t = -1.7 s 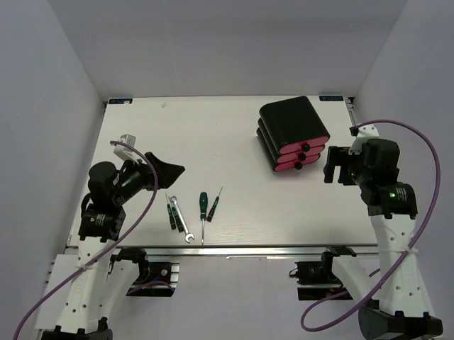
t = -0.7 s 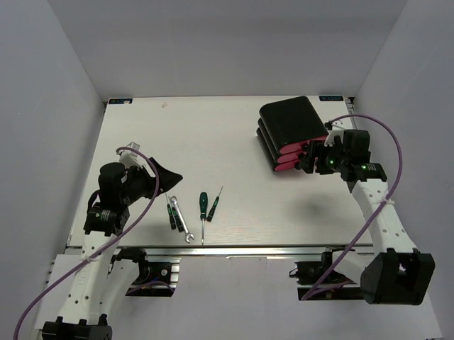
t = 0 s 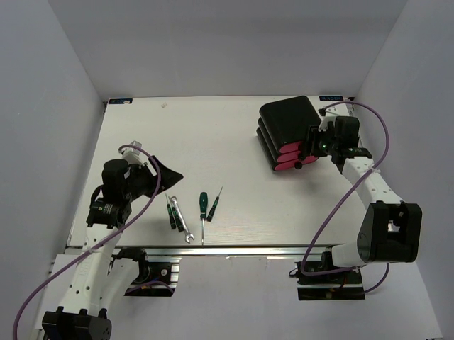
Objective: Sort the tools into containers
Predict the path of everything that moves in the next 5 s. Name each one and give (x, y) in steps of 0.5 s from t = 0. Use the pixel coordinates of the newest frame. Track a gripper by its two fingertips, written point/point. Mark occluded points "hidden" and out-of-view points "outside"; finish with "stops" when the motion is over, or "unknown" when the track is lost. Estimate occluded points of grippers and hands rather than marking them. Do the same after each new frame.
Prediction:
pink drawer with black knob: (296, 130) (298, 139) (301, 149) (302, 152) (303, 156) (303, 156) (303, 157) (303, 157) (303, 158) (304, 160) (304, 161)
large green-handled screwdriver: (203, 216) (203, 216) (203, 216) (203, 216) (203, 216) (203, 216) (204, 214) (208, 203) (236, 167) (278, 142) (303, 147)
robot's left gripper: (170, 181)/(181, 175) (170, 180)/(182, 175) (179, 184)/(191, 179) (186, 191)/(199, 186) (194, 199)/(208, 196) (199, 201)/(209, 200) (202, 200)/(209, 200) (201, 195)/(208, 194) (229, 145)/(236, 145) (283, 124)/(289, 125) (310, 134)/(316, 136)
robot's right gripper: (300, 147)/(310, 146) (302, 151)/(309, 150) (306, 168)/(313, 167) (306, 173)/(314, 172) (302, 177)/(317, 175) (303, 184)/(319, 181) (302, 188)/(318, 183) (300, 188)/(316, 182) (299, 188)/(315, 182) (313, 174)/(317, 173) (322, 170)/(325, 170)

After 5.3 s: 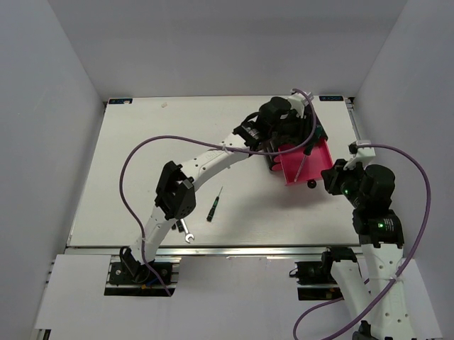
black three-drawer cabinet: (292, 133) (292, 133) (292, 133) (292, 133) (292, 133) (292, 133) (292, 133) (292, 133) (292, 133) (289, 129) (286, 124)
pink drawer with black knob: (304, 161) (304, 161) (304, 161) (304, 161) (304, 161) (304, 161) (304, 161) (304, 161) (304, 161) (302, 156) (299, 149)
pink drawer with black knob: (292, 140) (292, 140) (292, 140) (292, 140) (292, 140) (292, 140) (292, 140) (292, 140) (292, 140) (289, 136) (287, 130)
large green-handled screwdriver: (308, 151) (304, 150) (309, 158) (312, 161) (312, 161) (311, 161) (306, 159) (306, 160) (308, 159) (306, 154) (303, 147)
robot's left gripper: (311, 136)/(317, 139) (306, 139)/(312, 142) (306, 139)/(315, 144) (305, 140)/(312, 144) (286, 126)/(295, 130) (244, 130)/(260, 135) (231, 142)/(247, 144) (231, 144)/(243, 145) (218, 165)/(225, 166) (216, 171)/(224, 171) (215, 173)/(227, 173)
robot's right gripper: (323, 171)/(326, 171) (320, 175)/(324, 175) (320, 176)/(324, 176) (321, 175)/(325, 175) (332, 169)/(332, 169) (327, 162)/(327, 162) (319, 153)/(319, 153) (312, 144)/(313, 144) (310, 195)/(310, 195) (318, 187)/(318, 187) (319, 168)/(319, 168)

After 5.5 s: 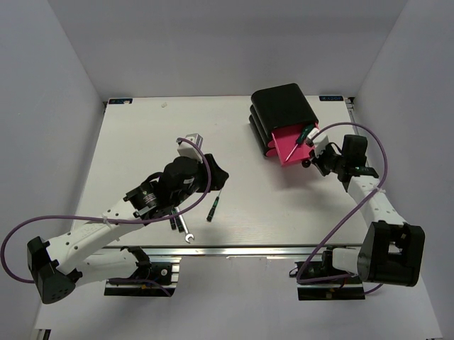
pink drawer with black knob: (296, 142) (291, 127) (285, 112) stops
pink drawer with black knob: (284, 125) (283, 125) (282, 123) (282, 123) (282, 123) (283, 127) (287, 134) (292, 142) stops
large green-handled screwdriver: (300, 140) (291, 130) hidden hidden hidden hidden hidden hidden hidden hidden hidden
small black-green screwdriver: (214, 205) (214, 205) (214, 205) (214, 205) (214, 205) (214, 205) (214, 205) (214, 205) (214, 205) (218, 203) (253, 169)
robot's left gripper: (215, 174)/(227, 174) (216, 175)/(230, 175) (218, 177)/(231, 177) (218, 180)/(228, 180) (216, 182)/(228, 181) (213, 185)/(224, 184) (206, 190)/(218, 189) (190, 204)/(205, 200) (198, 208)/(209, 207) (216, 206)/(220, 206) (249, 175)/(249, 175)
robot's right gripper: (311, 160)/(311, 160) (310, 138)/(311, 137) (306, 124)/(308, 123) (298, 145)/(308, 142) (289, 143)/(301, 142) (287, 138)/(292, 138) (294, 156)/(299, 156) (295, 164)/(303, 163) (298, 168)/(310, 165) (304, 175)/(317, 172) (317, 167)/(317, 167)

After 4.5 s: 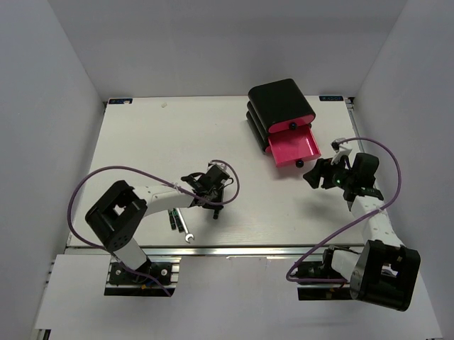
small black-green screwdriver: (219, 203) (253, 168) (277, 154) (289, 153) (294, 153) stops
small black-green screwdriver: (176, 216) (176, 216) (176, 216) (176, 216) (176, 216) (176, 216) (176, 216) (176, 216) (176, 216) (174, 216) (169, 209)
small black-green screwdriver: (170, 213) (170, 213) (170, 213) (170, 213) (170, 213) (170, 213) (170, 213) (170, 213) (170, 213) (168, 214) (147, 223)
robot's left gripper: (216, 206)/(220, 206) (250, 174)/(250, 174) (290, 146)/(290, 146) (284, 142)/(292, 146) (263, 138)/(263, 138) (163, 190)/(174, 185) (144, 205)/(155, 198) (141, 209)/(151, 202) (140, 211)/(151, 204) (141, 212)/(151, 205) (140, 215)/(150, 208)
robot's right gripper: (304, 175)/(317, 172) (317, 167)/(317, 167) (315, 171)/(315, 171) (312, 171)/(314, 171) (279, 186)/(283, 180) (220, 211)/(224, 205) (178, 223)/(183, 218) (176, 218)/(180, 213) (175, 221)/(179, 217) (173, 222)/(177, 218) (173, 222)/(175, 219)

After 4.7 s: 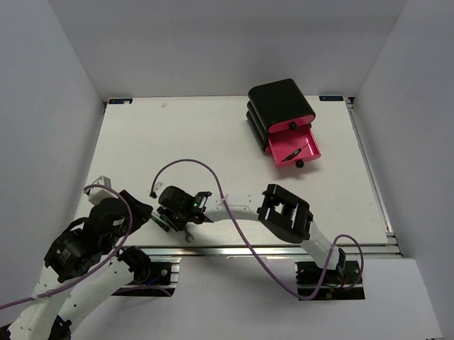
small black-green screwdriver: (165, 220) (173, 198) (181, 177) (199, 157) (237, 143) (280, 135) (292, 143) (293, 146) hidden hidden (296, 149)
small black-green screwdriver: (156, 220) (139, 227) (122, 234) (117, 237) stops
robot's left gripper: (140, 213)/(151, 206) (141, 218)/(152, 211) (149, 220)/(158, 213) (156, 214)/(167, 208) (162, 213)/(172, 208) (157, 214)/(168, 208) (161, 210)/(173, 204) (147, 207)/(161, 196) (125, 215)/(139, 203) (121, 220)/(136, 211) (118, 223)/(130, 213)
robot's right gripper: (172, 224)/(176, 220) (173, 221)/(175, 218) (178, 190)/(180, 189) (200, 163)/(202, 162) (242, 143)/(244, 141) (282, 140)/(285, 139) (298, 147)/(299, 145) (295, 150)/(298, 144) (287, 154)/(290, 144) (271, 167)/(271, 161) (262, 161)/(261, 155)

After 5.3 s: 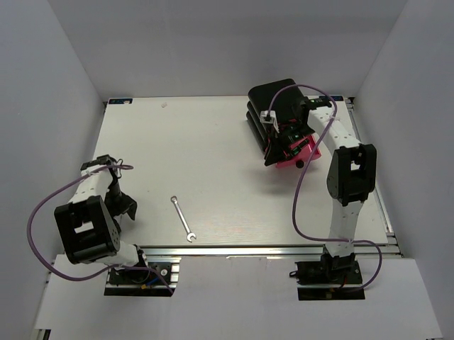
small black-green screwdriver: (117, 237) (117, 237) (117, 237) (119, 237) (121, 237) (125, 237) (136, 233) (146, 218) (151, 211) (155, 209) (164, 184)
robot's left gripper: (119, 230)/(131, 220) (105, 233)/(116, 221) (115, 237)/(126, 226) (116, 236)/(126, 225) (117, 234)/(126, 226) (122, 234)/(128, 227) (131, 230)/(134, 227) (140, 216)/(141, 213) (140, 210)/(143, 201) (154, 210)/(159, 203) (159, 204)/(159, 204)

